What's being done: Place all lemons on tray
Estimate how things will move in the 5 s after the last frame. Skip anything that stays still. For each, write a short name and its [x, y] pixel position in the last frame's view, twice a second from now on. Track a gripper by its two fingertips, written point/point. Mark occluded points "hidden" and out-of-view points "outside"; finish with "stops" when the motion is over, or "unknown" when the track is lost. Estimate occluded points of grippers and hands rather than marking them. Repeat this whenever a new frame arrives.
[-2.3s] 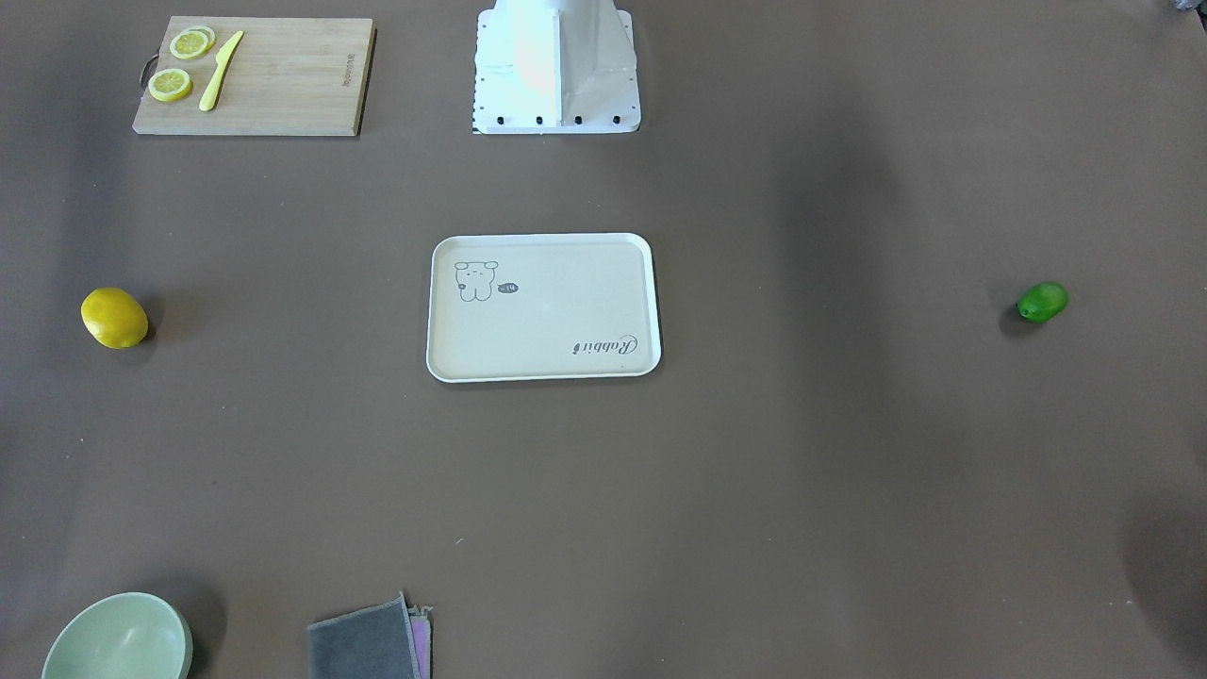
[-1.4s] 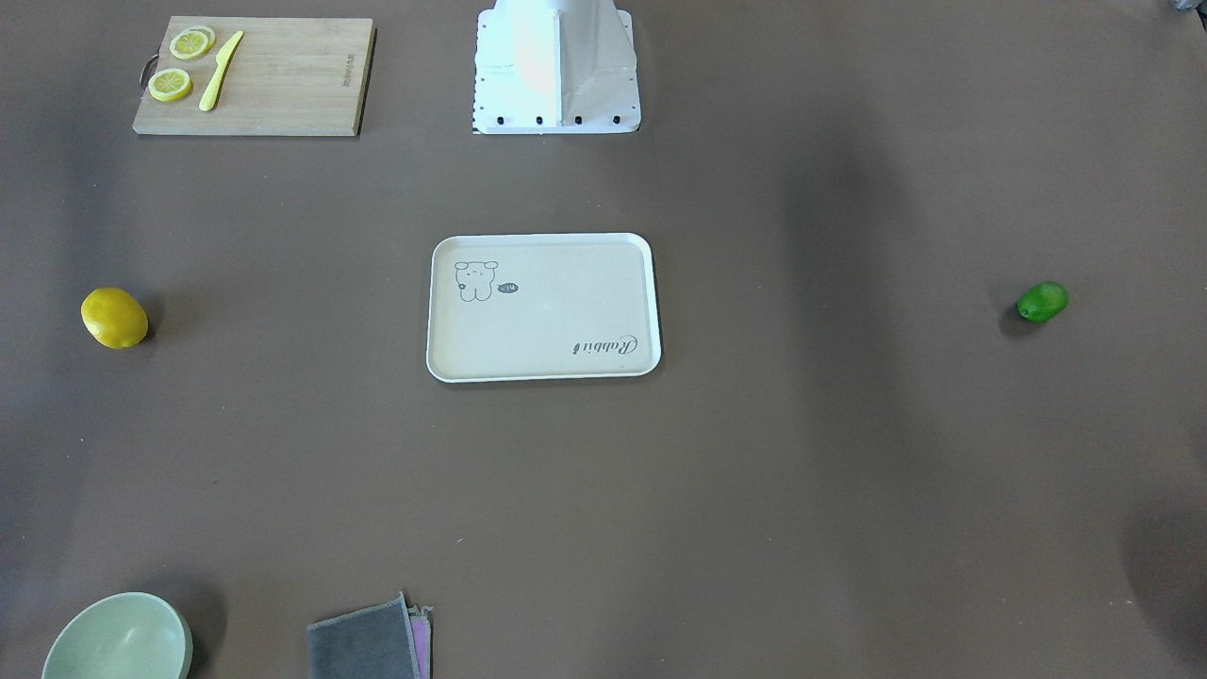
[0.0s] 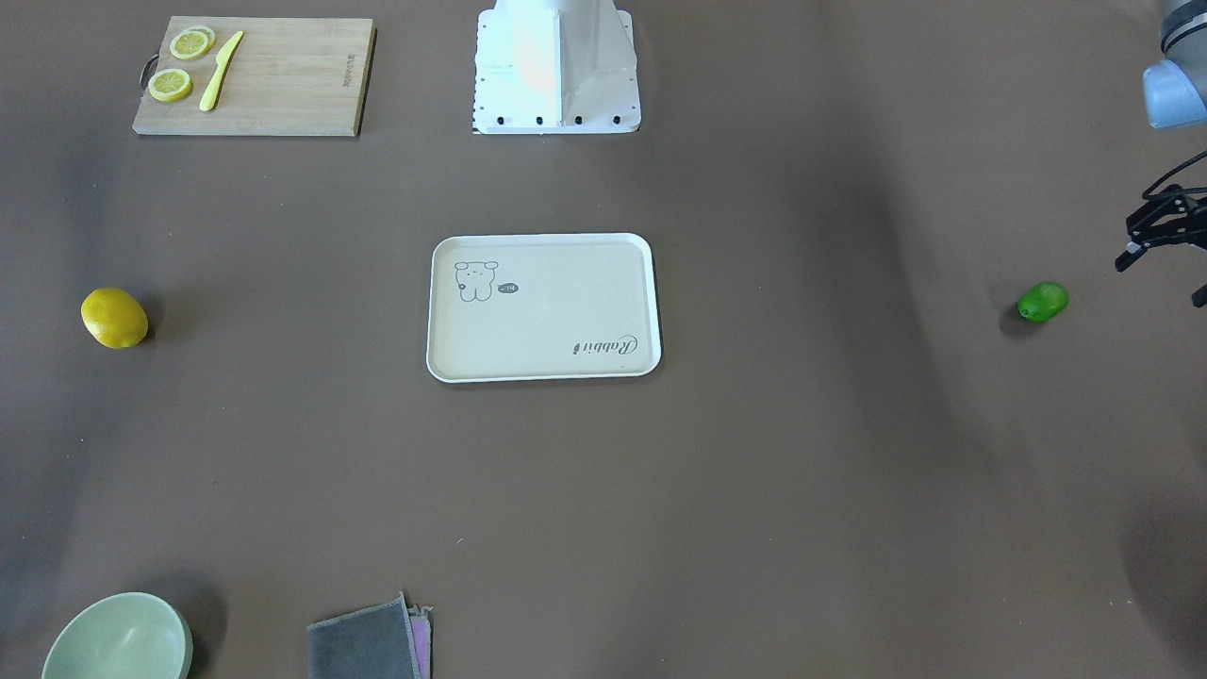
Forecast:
green lime: [1041, 302] [1041, 302] [1041, 302] [979, 315] [904, 331] [820, 343] [651, 312] [597, 309] stops
robot's left gripper: [1194, 302]/[1122, 269] [1121, 305]/[1062, 272] [1090, 314]/[1035, 280] [1058, 318]/[1022, 294] [1010, 334]/[980, 313] [826, 358]/[797, 338] [631, 324]/[602, 307] [622, 314]/[569, 285] [792, 331]/[735, 297] [957, 331]/[898, 290] [965, 330]/[906, 289]
robot's right gripper: outside outside outside outside outside outside outside outside outside [72, 296]/outside [127, 303]/[54, 333]

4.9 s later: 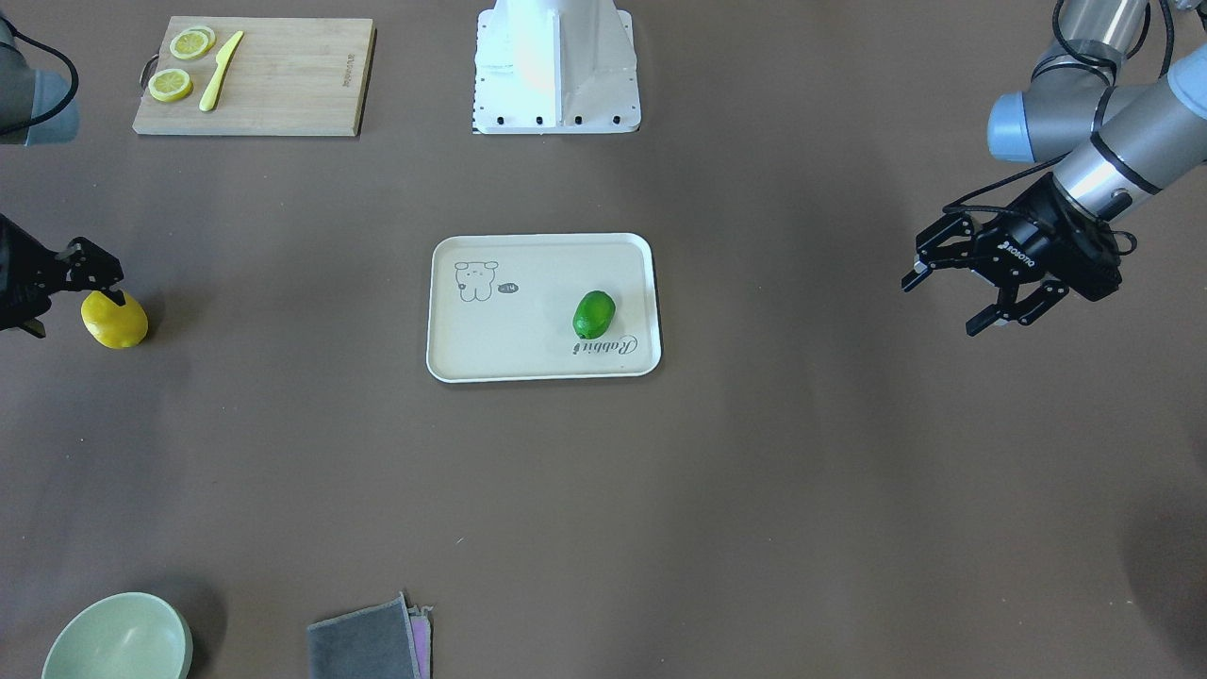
yellow lemon: [115, 317] [115, 317] [165, 325] [253, 327] [431, 308] [460, 317] [473, 330] stops
robot's left gripper: [965, 330]/[906, 289] [964, 330]/[905, 290] [964, 331]/[905, 290] [964, 331]/[905, 290] [964, 331]/[905, 290] [964, 331]/[904, 290] [993, 337]/[932, 300] [1170, 348]/[1096, 315] outside outside outside
robot's right gripper: [121, 303]/[47, 333] [152, 301]/[83, 330] [165, 311]/[119, 332] [288, 322]/[242, 335] [468, 306]/[424, 308] [506, 314]/[439, 310] [402, 339]/[324, 347] [142, 357]/[48, 376] outside outside outside

